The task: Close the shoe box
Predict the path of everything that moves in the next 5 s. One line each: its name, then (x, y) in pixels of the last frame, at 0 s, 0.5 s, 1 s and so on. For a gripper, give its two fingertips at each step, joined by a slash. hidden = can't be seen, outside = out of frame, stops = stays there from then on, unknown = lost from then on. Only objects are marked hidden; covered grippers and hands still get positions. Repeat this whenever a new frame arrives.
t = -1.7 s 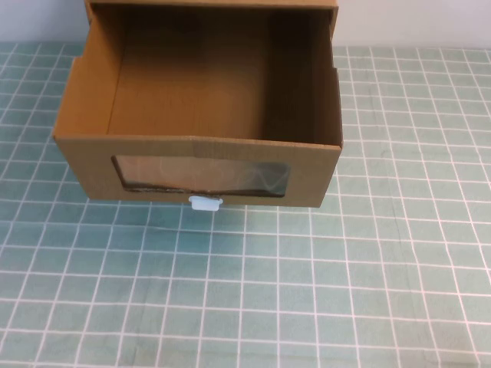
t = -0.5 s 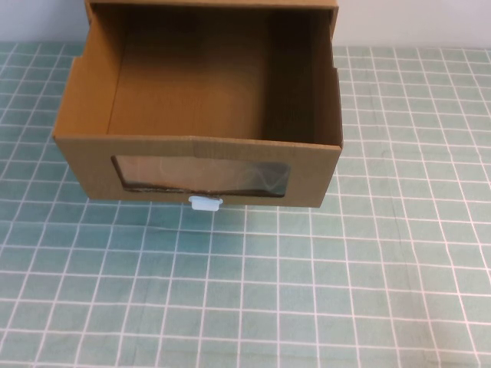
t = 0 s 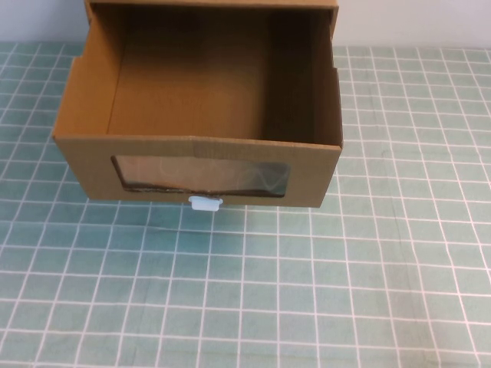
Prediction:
robot's right gripper: outside outside outside outside outside (439, 93)/(439, 93) (405, 70)/(405, 70) (259, 157)/(259, 157) (206, 216)/(206, 216) (191, 248)/(191, 248) (157, 248)/(157, 247)

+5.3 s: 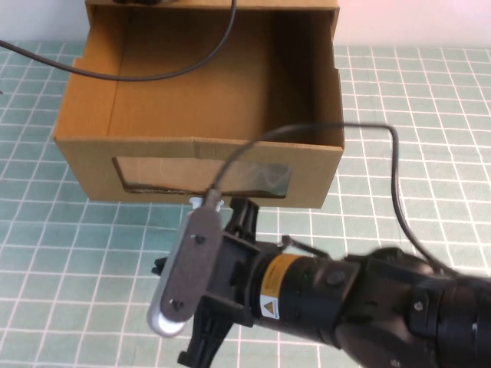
brown cardboard shoe box drawer: (202, 110) (202, 110) (202, 110) (201, 107) (203, 95) (210, 74) (211, 71) (211, 68) (212, 66) (212, 63) (213, 61)
robot's right gripper: (160, 268)/(160, 268) (187, 228)/(188, 228) (191, 241)/(191, 241) (214, 224)/(214, 224) (214, 193)/(214, 193) (226, 149)/(226, 149) (216, 146)/(216, 146) (212, 150)/(212, 150) (209, 137)/(209, 137) (223, 116)/(223, 116) (217, 118)/(217, 118)

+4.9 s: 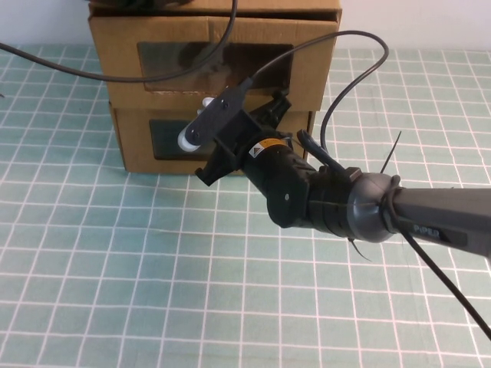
robot's right gripper: (221, 117)/(221, 117) (201, 109)/(201, 109) (203, 100)/(203, 100) (183, 140)/(183, 140) (229, 111)/(229, 111) (463, 38)/(463, 38) outside outside stops

